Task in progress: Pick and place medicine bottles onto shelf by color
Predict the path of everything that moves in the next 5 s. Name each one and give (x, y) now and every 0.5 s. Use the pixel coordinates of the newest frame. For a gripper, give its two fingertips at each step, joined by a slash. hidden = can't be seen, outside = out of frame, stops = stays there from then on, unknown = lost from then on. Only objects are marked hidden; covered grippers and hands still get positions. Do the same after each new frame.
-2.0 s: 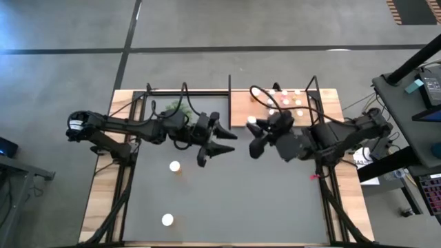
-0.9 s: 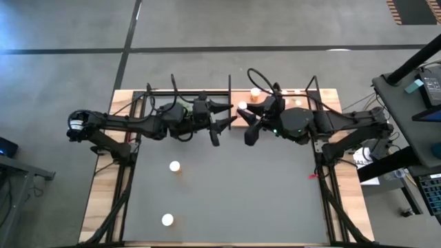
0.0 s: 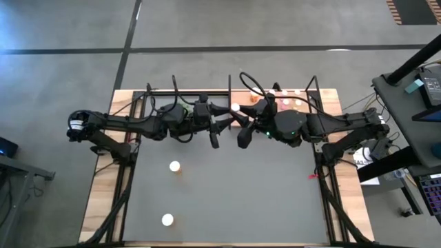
small pink bottle with white cap: (234, 111) (234, 111) (234, 111) (235, 115) (243, 133) (247, 150) (247, 156) (247, 156) (254, 145) (262, 135) hidden
robot's left gripper: (234, 109)/(237, 116) (235, 110)/(236, 115) (235, 111)/(236, 116) (235, 115)/(237, 120) (245, 138)/(244, 142) (248, 153)/(247, 157) (248, 161)/(247, 165) (248, 161)/(247, 165) (248, 158)/(247, 165) (248, 148)/(247, 156) (247, 132)/(247, 139)
robot's right gripper: (231, 111)/(235, 107) (231, 111)/(234, 106) (231, 115)/(234, 110) (238, 132)/(242, 121) (255, 141)/(257, 129) (251, 156)/(250, 143) (246, 160)/(245, 148) (246, 159)/(245, 153) (247, 159)/(246, 154) (263, 138)/(264, 133) (271, 124)/(273, 120)

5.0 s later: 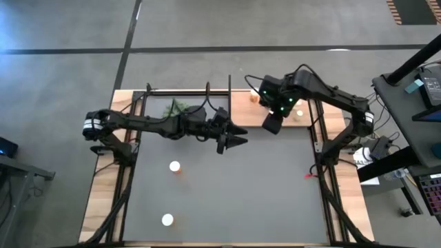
robot's left gripper: (247, 132)/(247, 139) (243, 127)/(242, 134) (243, 121)/(243, 127) (242, 116)/(243, 122) (241, 112)/(243, 118) (241, 110)/(243, 116) (241, 110)/(243, 115) (241, 109)/(243, 115) (241, 109)/(243, 115) (241, 110)/(243, 115) (240, 121)/(241, 126)
robot's right gripper: (271, 124)/(273, 120) (283, 124)/(285, 120) (283, 124)/(285, 120) (286, 121)/(288, 117) (283, 119)/(284, 115) (284, 120)/(285, 116) (284, 119)/(285, 116) (284, 119)/(285, 115) (283, 120)/(286, 114) (281, 109)/(284, 104) (265, 107)/(270, 101)

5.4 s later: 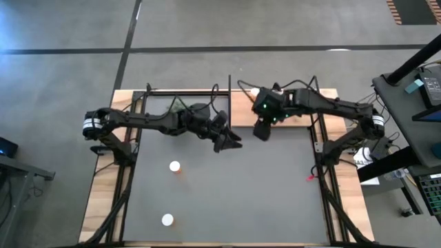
orange pill bottle with white cap: (169, 220) (169, 220) (169, 220) hidden hidden hidden hidden hidden hidden hidden (224, 134)
robot's left gripper: (241, 139)/(242, 145) (237, 169)/(240, 173) (199, 224)/(206, 228) (162, 225)/(172, 230) (163, 220)/(174, 223) (164, 219)/(175, 222) (162, 216)/(174, 219) (163, 221)/(174, 223) (166, 222)/(175, 224) (185, 197)/(194, 199) (216, 146)/(222, 150)
robot's right gripper: (255, 125)/(258, 118) (254, 151)/(255, 143) (254, 157)/(254, 148) (253, 157)/(253, 148) (253, 157)/(252, 148) (252, 157)/(251, 148) (258, 157)/(258, 149) (255, 157)/(256, 149) (254, 157)/(255, 149) (255, 152)/(255, 143) (246, 150)/(245, 141)

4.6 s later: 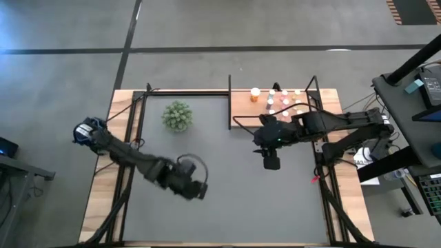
orange pill bottle with white cap: hidden (224, 134) (228, 112) (227, 112) (227, 112) (232, 110) (242, 111) (249, 110) (251, 112) (256, 112) (252, 118)
robot's left gripper: (192, 189)/(200, 191) (218, 135)/(224, 138) (222, 110)/(227, 115) (222, 110)/(227, 116) (222, 111)/(227, 117) (225, 107)/(230, 114) (221, 95)/(227, 104) (196, 85)/(204, 94) (190, 79)/(198, 89) (192, 77)/(200, 86) (194, 77)/(203, 86)
robot's right gripper: (254, 151)/(253, 143) (242, 147)/(242, 138) (234, 117)/(238, 106) (227, 119)/(229, 105) (225, 119)/(227, 108) (231, 116)/(232, 107) (246, 110)/(249, 101) (248, 110)/(254, 105) (245, 111)/(252, 106) (248, 114)/(255, 110) (247, 117)/(253, 114)

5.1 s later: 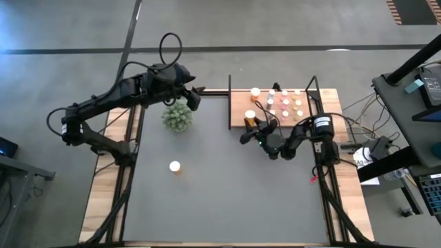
robot's right gripper: (245, 118)/(252, 115) (244, 117)/(250, 115) (244, 116)/(250, 113) (244, 115)/(252, 113) (245, 114)/(253, 112) (245, 109)/(254, 106) (245, 105)/(254, 102) (247, 119)/(252, 114) (249, 127)/(253, 125) (248, 122)/(251, 120) (250, 114)/(253, 113)

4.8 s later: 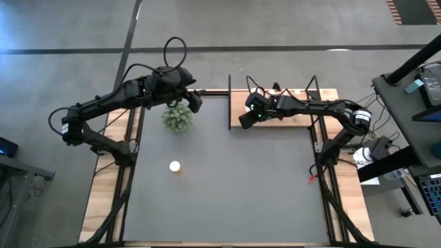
robot's left gripper: (196, 81)/(204, 89) (196, 81)/(204, 89) (196, 81)/(204, 90) (196, 81)/(204, 90) (196, 81)/(204, 90) (196, 81)/(204, 90) (195, 87)/(203, 96) (195, 116)/(203, 124) (185, 158)/(195, 162) (170, 166)/(181, 168) (170, 167)/(181, 169)
robot's right gripper: (249, 117)/(252, 115) (245, 107)/(248, 106) (241, 110)/(244, 108) (243, 109)/(245, 107) (247, 106)/(249, 104) (249, 103)/(251, 101) (247, 102)/(250, 100) (240, 111)/(242, 108) (238, 132)/(240, 127) (239, 140)/(242, 132) (240, 140)/(243, 132)

